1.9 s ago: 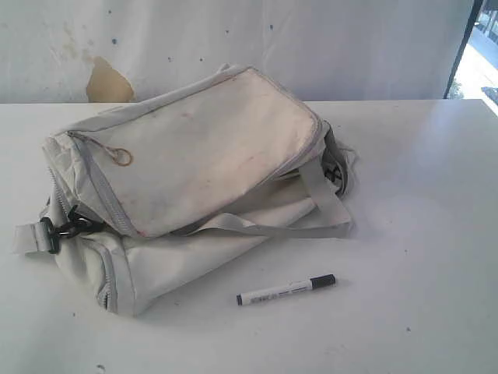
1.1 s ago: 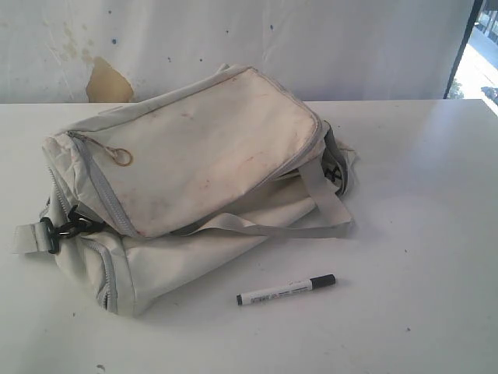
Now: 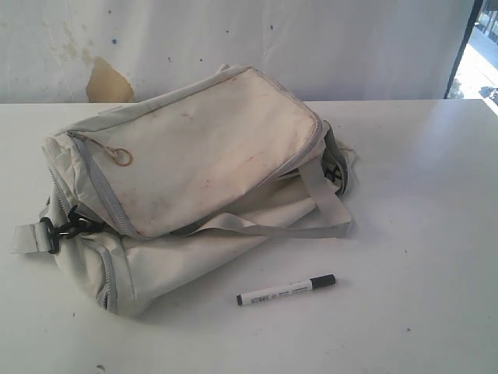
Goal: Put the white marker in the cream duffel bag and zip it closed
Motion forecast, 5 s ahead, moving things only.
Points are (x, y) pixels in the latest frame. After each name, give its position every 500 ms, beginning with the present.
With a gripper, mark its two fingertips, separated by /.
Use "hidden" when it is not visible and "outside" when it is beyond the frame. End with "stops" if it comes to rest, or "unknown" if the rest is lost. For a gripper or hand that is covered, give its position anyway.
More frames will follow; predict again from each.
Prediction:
robot's left gripper: outside outside outside outside/(14, 146) (38, 158)/(65, 135) (58, 156)/(77, 137) (75, 146)/(77, 145) (81, 153)/(82, 152) (80, 156)/(82, 156) (78, 155)/(79, 155) (77, 152)/(79, 151)
robot's right gripper: outside outside (367, 171)/(404, 171) (290, 149)/(325, 149) (209, 143)/(242, 138) (187, 143)/(220, 138) (163, 143)/(192, 134) (107, 180)/(128, 151) (112, 182)/(132, 155) (116, 176)/(131, 161) (112, 180)/(129, 168)

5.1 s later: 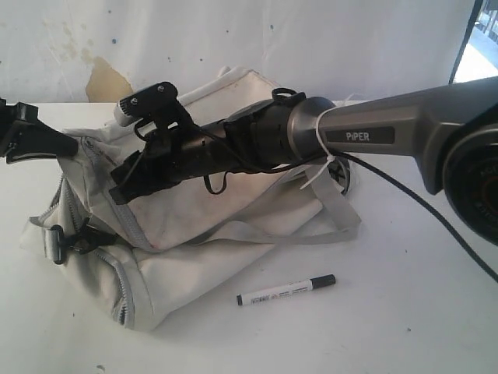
robot's left gripper: (78, 152)/(80, 151) (79, 153)/(81, 151) (80, 153)/(81, 152) (77, 151)/(79, 150) (77, 144)/(79, 142) (74, 141)/(75, 139) (68, 140)/(70, 137) (49, 159)/(51, 156) (42, 177)/(68, 135) (70, 132)/(85, 143) (151, 152)/(158, 195)
robot's right gripper: (112, 180)/(129, 168) (103, 182)/(126, 163) (104, 176)/(118, 162) (102, 166)/(104, 165) (112, 201)/(114, 200) (145, 238)/(146, 237) (235, 233)/(237, 232) (267, 200)/(269, 198) (273, 197)/(275, 195) (266, 195)/(267, 194) (265, 195)/(266, 194)

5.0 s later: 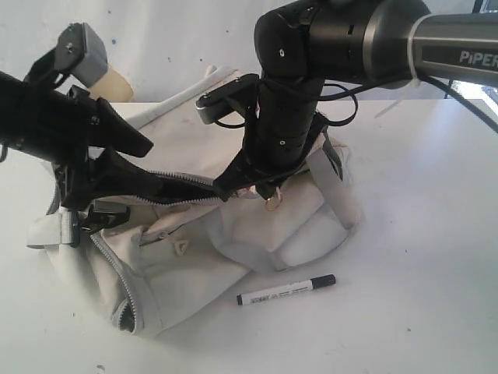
cream duffel bag: (192, 199) (192, 199) (192, 199) (192, 199) (193, 200) (192, 203) (192, 204) (191, 205) (191, 205) (187, 197) (183, 189)
robot's left gripper: (151, 152)/(158, 195) (179, 161)/(189, 206) (189, 190)/(195, 219) (195, 211)/(196, 213) (186, 190)/(186, 192) (182, 198)/(183, 200) (182, 199)/(182, 201) (174, 189)/(185, 221) (169, 198)/(177, 231) (183, 197)/(183, 198) (151, 60)/(152, 60)
robot's right gripper: (265, 195)/(266, 194) (262, 192)/(263, 191) (260, 191)/(261, 190) (266, 188)/(267, 187) (306, 163)/(307, 162) (335, 134)/(336, 133) (325, 151)/(339, 148) (316, 164)/(343, 162) (341, 164)/(354, 164) (370, 228)/(383, 226) (369, 234)/(382, 232)

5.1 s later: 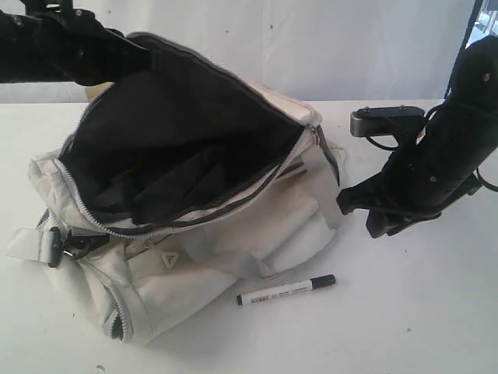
white marker with black cap: (286, 290) (286, 290) (286, 290) (286, 290) (286, 290) (286, 287) (294, 295) (299, 295) (274, 241) (245, 182) (232, 157)
robot's left gripper: (139, 55)/(140, 55) (101, 42)/(102, 42) (104, 46)/(105, 46) (106, 48)/(107, 48) stops
robot's right gripper: (368, 234)/(382, 232) (314, 221)/(325, 214) (291, 229)/(312, 211) (267, 298)/(281, 267) (277, 307)/(289, 276) (294, 307)/(302, 280) (312, 306)/(315, 296) (330, 333)/(332, 322) (296, 260)/(300, 250) (253, 199)/(262, 193) (235, 182)/(244, 179)

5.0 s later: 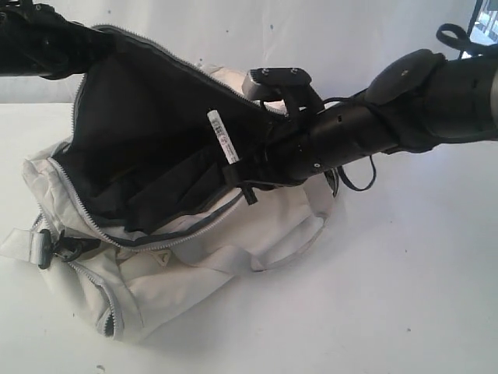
cream duffel bag: (176, 182) (176, 182) (176, 183) (176, 183) (176, 183) (177, 187) (181, 196) (183, 200) stops
white marker with black cap: (231, 155) (198, 150) (199, 139) hidden hidden hidden (211, 166) (210, 167) hidden hidden hidden
robot's left gripper: (108, 51)/(109, 51) (108, 52)/(109, 51) (109, 53)/(110, 53) (109, 53)/(110, 53) (110, 54)/(111, 54) (116, 62)/(117, 61) (137, 102)/(140, 103) (145, 145)/(159, 170) (137, 156)/(173, 182) (178, 162)/(220, 192) (177, 154)/(222, 180)
robot's right gripper: (232, 182)/(242, 179) (192, 174)/(201, 176) (177, 162)/(183, 170) (179, 146)/(189, 165) (147, 164)/(169, 192) (231, 239)/(231, 239) (345, 197)/(345, 197) (347, 196)/(347, 196) (346, 173)/(346, 173) (333, 135)/(343, 136) (308, 147)/(324, 146)

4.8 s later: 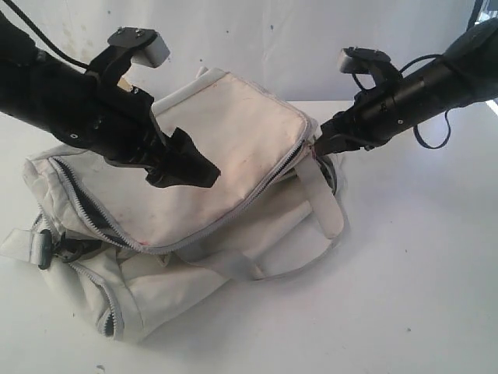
cream duffel bag: (183, 200) (183, 200) (183, 200) (183, 200) (183, 200) (184, 200) (185, 200) (186, 200) (200, 191) (213, 185) (221, 184)
robot's left gripper: (178, 155)/(221, 184) (205, 161)/(256, 165) (273, 174)/(312, 173) (161, 183)/(220, 181) (31, 177)/(102, 176) (5, 164)/(75, 154) (37, 184)/(93, 173) (70, 173)/(75, 172) (88, 126)/(92, 125) (113, 105)/(117, 105) (81, 98)/(124, 94)
robot's right gripper: (316, 150)/(330, 148) (302, 127)/(319, 135) (323, 121)/(340, 129) (321, 108)/(346, 118) (315, 112)/(340, 122) (299, 117)/(325, 123) (298, 128)/(324, 134) (302, 134)/(306, 135) (323, 140)/(328, 141) (339, 154)/(344, 155) (338, 158)/(343, 159)

